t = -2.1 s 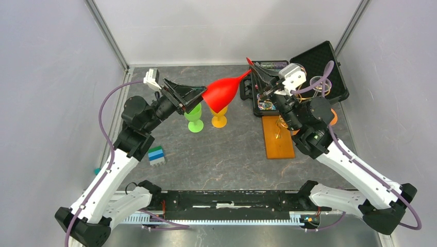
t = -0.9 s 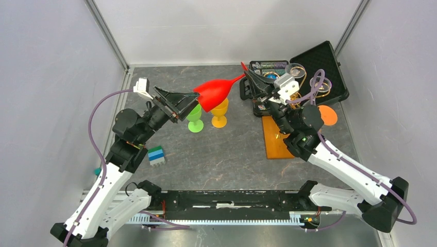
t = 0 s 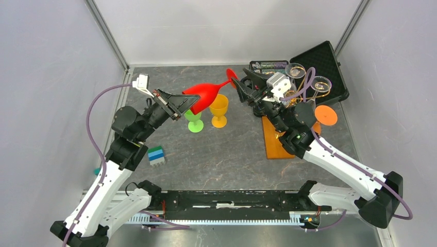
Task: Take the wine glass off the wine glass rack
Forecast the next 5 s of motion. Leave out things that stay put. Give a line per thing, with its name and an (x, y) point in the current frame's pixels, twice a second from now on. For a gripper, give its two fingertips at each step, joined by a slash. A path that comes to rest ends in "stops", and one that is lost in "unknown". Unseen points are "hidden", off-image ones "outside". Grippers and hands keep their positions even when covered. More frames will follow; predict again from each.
red wine glass: (207, 93) (168, 87) (155, 105) (165, 112) stops
robot's left gripper: (199, 95)/(199, 95) (169, 92)/(169, 92) (161, 103)/(161, 103) (173, 107)/(173, 107) (173, 111)/(176, 111) (163, 104)/(179, 101) (158, 91)/(178, 88) (163, 88)/(182, 86) stops
robot's right gripper: (231, 78)/(242, 69) (232, 85)/(249, 70) (250, 88)/(269, 74) (266, 88)/(288, 75) (274, 91)/(296, 79) (281, 89)/(306, 78) (309, 93)/(335, 83) (313, 108)/(337, 94) (311, 111)/(325, 100) (313, 112)/(327, 101) (320, 114)/(324, 111)

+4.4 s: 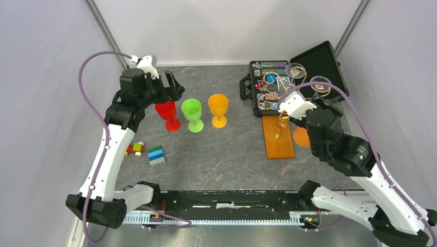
orange wine glass: (313, 128) (313, 128) (310, 127) (307, 126) (301, 129) (298, 126) (312, 119) (324, 122) (315, 135) (289, 133) (257, 119)
robot's left gripper: (164, 90)/(183, 88) (164, 90)/(183, 88) (165, 91)/(183, 89) (165, 91)/(183, 89) (165, 91)/(183, 89) (165, 91)/(184, 89) (166, 92)/(185, 90) (170, 90)/(188, 88) (179, 86)/(194, 85) (201, 92)/(209, 92) (215, 101)/(219, 100)
robot's right gripper: (313, 111)/(327, 101) (320, 114)/(325, 110) (322, 114)/(322, 114) (322, 113)/(322, 113) (319, 117)/(319, 117) (312, 110)/(312, 110) (325, 105)/(325, 105) (345, 113)/(345, 113) (342, 124)/(342, 124) (316, 128)/(316, 128) (290, 103)/(290, 103)

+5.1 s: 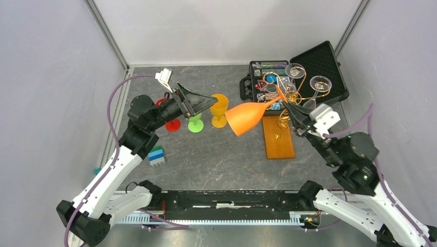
orange wine glass: (250, 114) (236, 99) (226, 99) (222, 97) (209, 103) (181, 123) (170, 135) (165, 142) stops
robot's left gripper: (213, 102)/(217, 98) (208, 100)/(209, 95) (212, 100)/(211, 97) (212, 96)/(212, 96) (208, 96)/(208, 96) (187, 123)/(187, 123) (173, 139)/(173, 139) (174, 141)/(174, 141) (170, 140)/(173, 140) (161, 123)/(178, 124) (166, 111)/(186, 112)
robot's right gripper: (282, 100)/(282, 100) (269, 87)/(269, 87) (254, 87)/(254, 87) (251, 90)/(253, 88) (260, 90)/(279, 75) (300, 81)/(325, 74) (308, 85)/(334, 78) (306, 86)/(332, 79) (304, 84)/(330, 77) (302, 71)/(330, 61) (282, 71)/(298, 58)

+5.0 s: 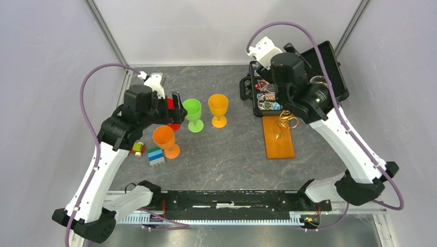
robot's right gripper: (282, 70)/(299, 57) (285, 73)/(296, 63) (285, 78)/(293, 69) (289, 75)/(291, 72) (291, 72)/(291, 71) (294, 71)/(294, 71) (289, 74)/(291, 71) (291, 75)/(292, 73) (294, 71)/(294, 71) (298, 69)/(298, 69) (305, 69)/(305, 69)

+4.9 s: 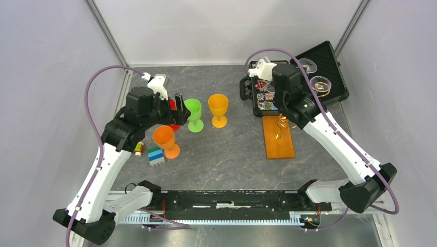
clear wine glass: (293, 78) (286, 80) (278, 78) (266, 75) (239, 72) (219, 73) (214, 75) (214, 76) (212, 79) (209, 86) (207, 86)
robot's left gripper: (170, 110)/(190, 112) (170, 111)/(190, 113) (171, 110)/(190, 112) (172, 108)/(192, 110) (184, 103)/(200, 104) (198, 94)/(207, 94) (196, 90)/(200, 91) (198, 88)/(201, 88) (196, 91)/(203, 93) (200, 97)/(206, 101) (201, 97)/(202, 97)
robot's right gripper: (304, 68)/(304, 68) (300, 71)/(300, 71) (293, 67)/(293, 67) (283, 61)/(283, 61) (266, 56)/(266, 56) (251, 58)/(251, 58) (246, 63)/(246, 63) (247, 65)/(247, 65) (245, 68)/(245, 68) (242, 75)/(242, 75) (241, 75)/(241, 75)

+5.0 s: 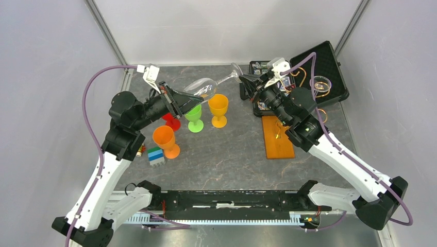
clear wine glass: (207, 86) (200, 89) (194, 114) (191, 132) (192, 138) (192, 140) (190, 139) stops
robot's left gripper: (202, 97)/(202, 97) (198, 97)/(198, 97) (191, 119)/(192, 119) (195, 136)/(195, 136) (198, 138)/(198, 138) (197, 143)/(197, 143) (189, 129)/(203, 135) (181, 116)/(201, 124) (178, 108)/(199, 117) stops
robot's right gripper: (241, 75)/(241, 75) (236, 78)/(245, 72) (247, 78)/(265, 66) (271, 76)/(296, 67) (287, 79)/(312, 72) (295, 79)/(321, 73) (299, 78)/(326, 70) (307, 67)/(325, 57) (305, 80)/(320, 66) (307, 85)/(316, 76) (314, 85)/(316, 82)

